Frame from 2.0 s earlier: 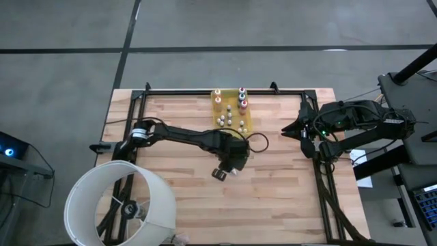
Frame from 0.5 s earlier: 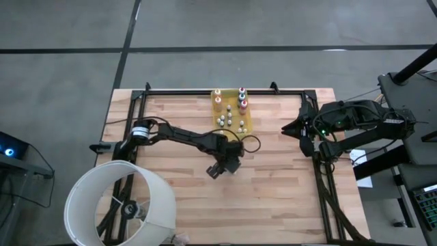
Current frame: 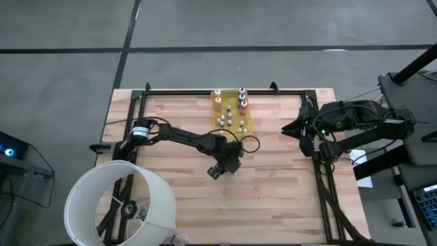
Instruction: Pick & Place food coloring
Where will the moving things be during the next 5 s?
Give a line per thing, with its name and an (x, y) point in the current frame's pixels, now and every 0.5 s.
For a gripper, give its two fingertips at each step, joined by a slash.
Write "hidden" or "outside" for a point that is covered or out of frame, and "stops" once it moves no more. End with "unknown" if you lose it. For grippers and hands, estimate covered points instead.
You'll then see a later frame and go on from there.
small blue food coloring bottle: (234, 172) (234, 172) hidden hidden (253, 146) (255, 136) (256, 126) (257, 119) (257, 124) stops
robot's left gripper: (233, 164)/(228, 171) (232, 166)/(229, 170) (232, 167)/(230, 169) (237, 164)/(235, 166) (249, 143)/(248, 145) (253, 115)/(253, 118) (255, 113)/(255, 116) (254, 121)/(254, 123) (254, 124)/(254, 127) (254, 128)/(253, 131) (254, 128)/(253, 131)
robot's right gripper: (281, 132)/(282, 130) (281, 132)/(282, 130) (281, 131)/(282, 129) (281, 131)/(282, 129) (283, 129)/(283, 126) (289, 116)/(289, 113) (279, 113)/(281, 106) (269, 125)/(269, 115) (263, 129)/(263, 119) (262, 130)/(263, 120) (258, 132)/(258, 122)

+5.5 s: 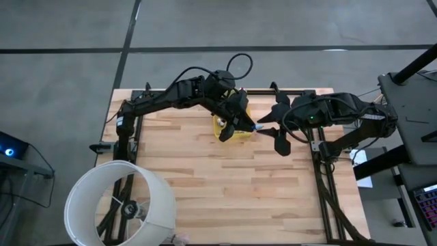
small blue food coloring bottle: (257, 127) (257, 126) (256, 126) (258, 127) (253, 128) (246, 123) hidden hidden hidden hidden hidden
robot's left gripper: (254, 128)/(253, 131) (254, 128)/(253, 130) (253, 118)/(253, 127) (242, 114)/(243, 124) (239, 109)/(240, 119) (223, 104)/(226, 113) (220, 105)/(223, 114) (215, 101)/(219, 110) (205, 102)/(208, 110) stops
robot's right gripper: (257, 131)/(258, 123) (258, 128)/(258, 126) (258, 128)/(258, 125) (259, 130)/(260, 127) (256, 129)/(256, 126) (247, 125)/(248, 123) (240, 124)/(241, 122) (233, 122)/(234, 120) (235, 123)/(235, 121) (234, 125)/(235, 123) (232, 129)/(232, 127)

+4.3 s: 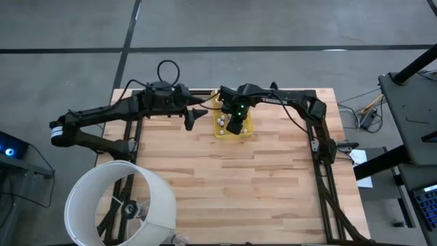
robot's left gripper: (205, 102)/(209, 111) (205, 100)/(208, 109) (205, 100)/(208, 109) (205, 100)/(208, 109) (205, 100)/(209, 108) (205, 100)/(209, 108) (205, 100)/(208, 108) (206, 104)/(208, 109) (207, 108)/(207, 108) (205, 112)/(205, 112) (204, 121)/(204, 121)
robot's right gripper: (235, 125)/(236, 123) (232, 126)/(233, 124) (231, 130)/(232, 128) (232, 131)/(233, 130) (232, 131)/(233, 129) (231, 132)/(233, 128) (230, 127)/(232, 122) (236, 120)/(237, 119) (245, 125)/(245, 125) (259, 129)/(259, 129) (262, 138)/(262, 138)

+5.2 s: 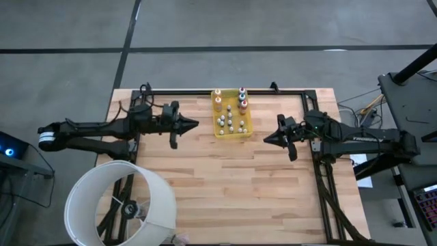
robot's left gripper: (199, 123)/(199, 123) (192, 127)/(192, 127) (188, 129)/(188, 129) (183, 133)/(183, 133) (178, 134)/(178, 134) (179, 137)/(179, 137) (179, 138)/(179, 138) stops
robot's right gripper: (263, 140)/(263, 140) (273, 137)/(273, 137) (275, 136)/(275, 136) (275, 138)/(275, 138) (275, 140)/(275, 140) stops

